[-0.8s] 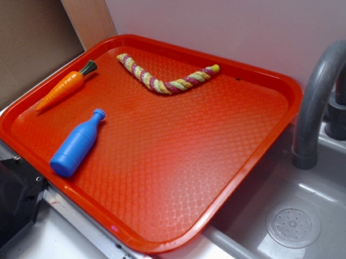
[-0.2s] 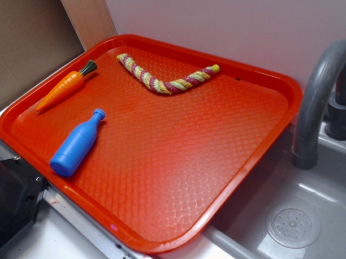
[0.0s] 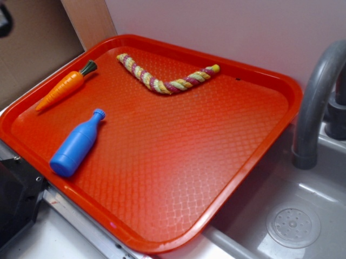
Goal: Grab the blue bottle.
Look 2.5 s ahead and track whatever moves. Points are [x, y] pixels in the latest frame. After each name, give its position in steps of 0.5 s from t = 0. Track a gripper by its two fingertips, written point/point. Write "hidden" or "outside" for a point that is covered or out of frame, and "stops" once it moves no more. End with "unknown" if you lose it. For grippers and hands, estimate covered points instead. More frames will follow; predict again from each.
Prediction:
blue bottle: [76, 145] [76, 145] [76, 145] [75, 138] [77, 110] [80, 83]
robot's right gripper: outside/[10, 24] [40, 71]/[75, 81] [55, 120]/[88, 138] [61, 143]/[91, 162] [71, 146]/[93, 162] [71, 105]/[90, 121]

